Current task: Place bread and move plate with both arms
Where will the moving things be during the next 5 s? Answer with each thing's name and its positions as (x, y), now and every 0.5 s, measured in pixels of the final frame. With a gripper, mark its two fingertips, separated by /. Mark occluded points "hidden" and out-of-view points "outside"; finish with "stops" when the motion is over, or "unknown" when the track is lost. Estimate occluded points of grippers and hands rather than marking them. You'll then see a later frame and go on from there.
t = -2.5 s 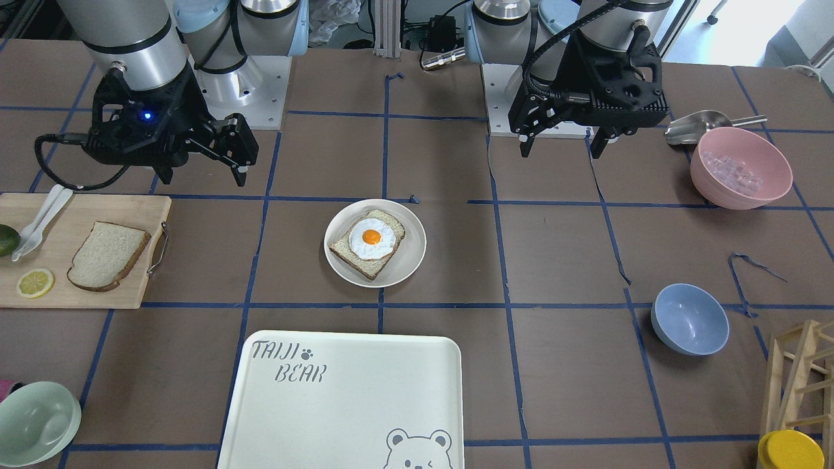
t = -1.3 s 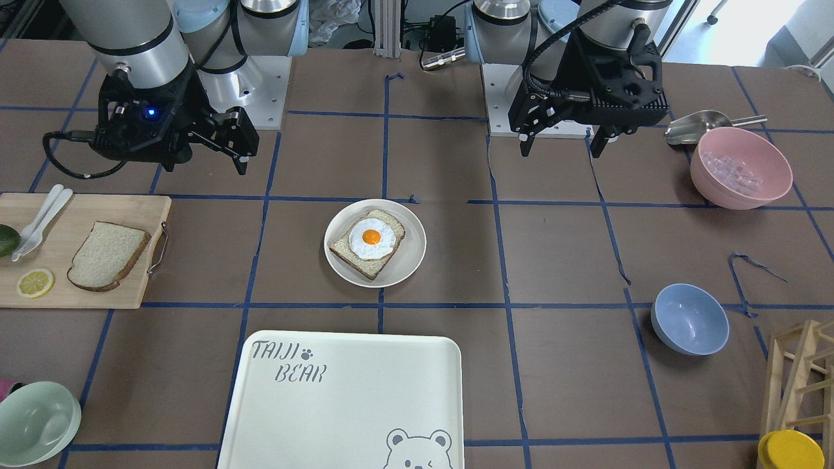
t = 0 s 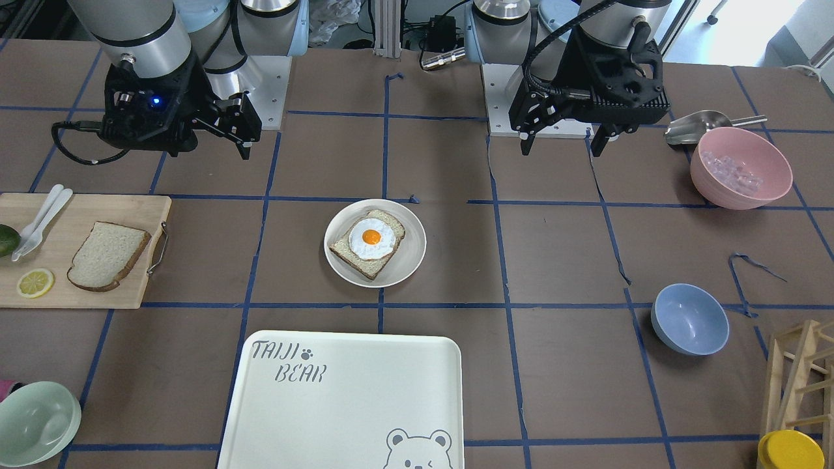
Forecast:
plain bread slice: (108, 255) (108, 255) (108, 255) (108, 255) (108, 255) (108, 255) (108, 255) (108, 255) (108, 255) (109, 254) (119, 235)
robot's right gripper: (245, 154)/(180, 152) (242, 160)/(177, 159) (229, 167)/(163, 165) (162, 211)/(99, 201) (123, 242)/(73, 226) (115, 259)/(79, 243) (121, 274)/(91, 256) (127, 280)/(99, 261) (126, 281)/(104, 265) (124, 276)/(115, 270) (110, 267)/(109, 266)

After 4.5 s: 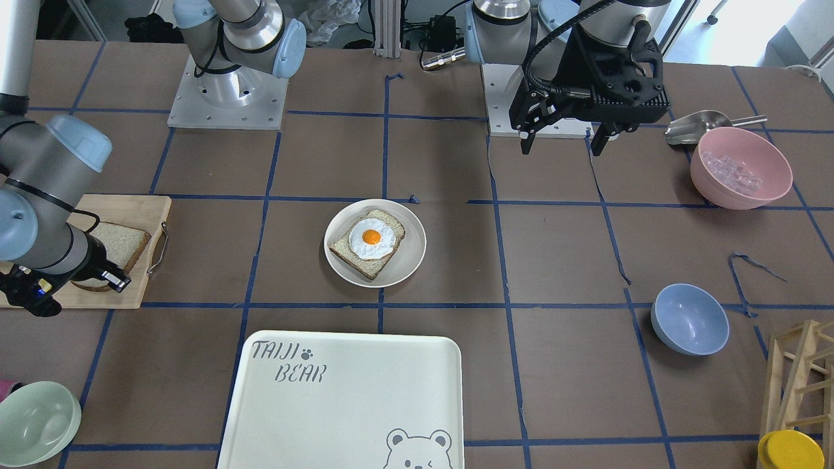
plain bread slice: (108, 255) (118, 237) (129, 219) (139, 200) (286, 197) (341, 200) (370, 205) (369, 214) (368, 222) stops
robot's right gripper: (124, 277)/(115, 270) (112, 269)/(111, 269) (106, 242)/(104, 242) (143, 209)/(141, 208) (307, 201)/(306, 200) (375, 201)/(374, 199) (374, 214)/(373, 213) (370, 229)/(369, 228) (372, 236)/(370, 233) (377, 248)/(368, 235) (353, 243)/(324, 226)

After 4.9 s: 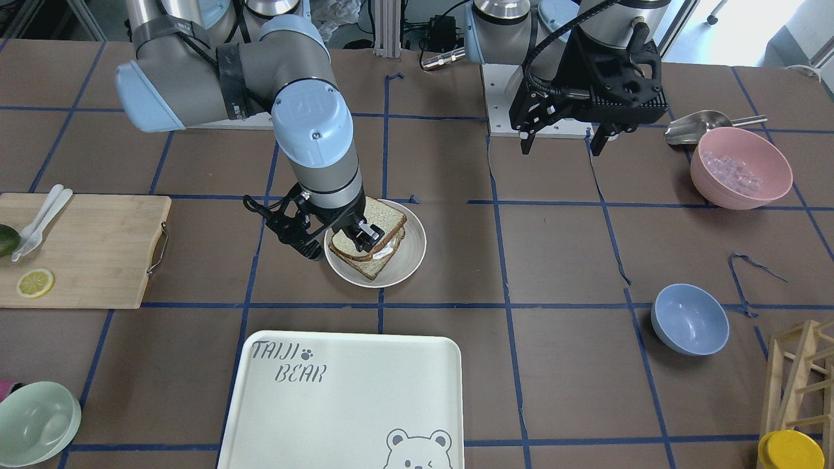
plain bread slice: (367, 228) (367, 228) (367, 228) (367, 228) (367, 228) (367, 228) (367, 228) (368, 226) (370, 227) (365, 254) (358, 302)
round white plate: (375, 242) (375, 242) (375, 242) (375, 242) (375, 242) (375, 242) (375, 242) (376, 242) (378, 244) (378, 271) (376, 317)
toast with fried egg: (369, 242) (369, 242) (369, 242) (369, 242) (369, 242) (369, 242) (369, 242) (369, 241) (371, 243) (370, 270) (367, 318)
robot's left gripper: (590, 152)/(526, 151) (591, 153)/(527, 152) (574, 184)/(513, 182) (512, 240)/(462, 235) (474, 252)/(430, 245) (456, 252)/(416, 242) (447, 252)/(414, 244) (435, 250)/(417, 245) (427, 249)/(424, 248) (427, 266)/(425, 266) (434, 296)/(432, 296)
robot's right gripper: (361, 243)/(343, 230) (344, 217)/(290, 204) (324, 190)/(264, 187) (263, 197)/(201, 196) (250, 185)/(186, 184) (245, 183)/(181, 181) (239, 181)/(173, 178) stops

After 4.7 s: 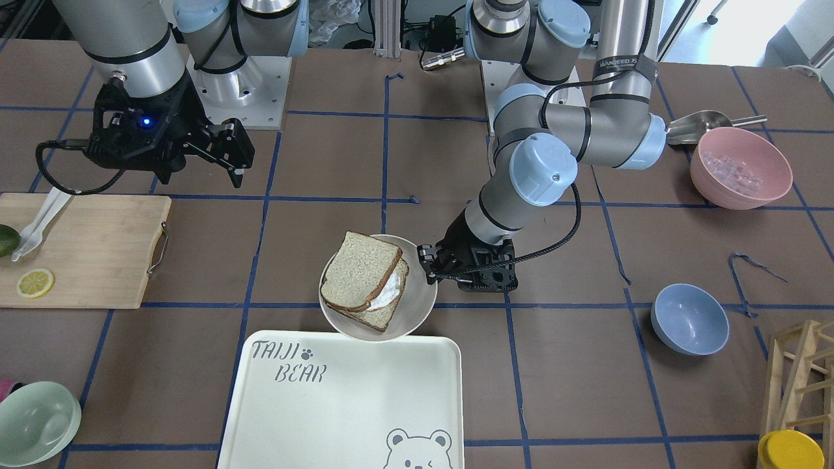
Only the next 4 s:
plain bread slice: (361, 271) (356, 329) (352, 387) (348, 414) stops
round white plate: (378, 288) (375, 342) (372, 395) (368, 420) (364, 417) stops
toast with fried egg: (369, 288) (365, 343) (360, 398) (357, 424) stops
robot's left gripper: (431, 279)/(429, 279) (436, 323)/(434, 323) (433, 388)/(431, 389) (425, 417)/(422, 418) (421, 407)/(418, 407) (435, 396)/(408, 399) (476, 326)/(424, 330) (521, 206)/(461, 207) (565, 151)/(502, 152)
robot's right gripper: (237, 182)/(171, 179) (236, 184)/(170, 180) (234, 184)/(168, 181) (229, 186)/(162, 182) (224, 166)/(155, 162) stops

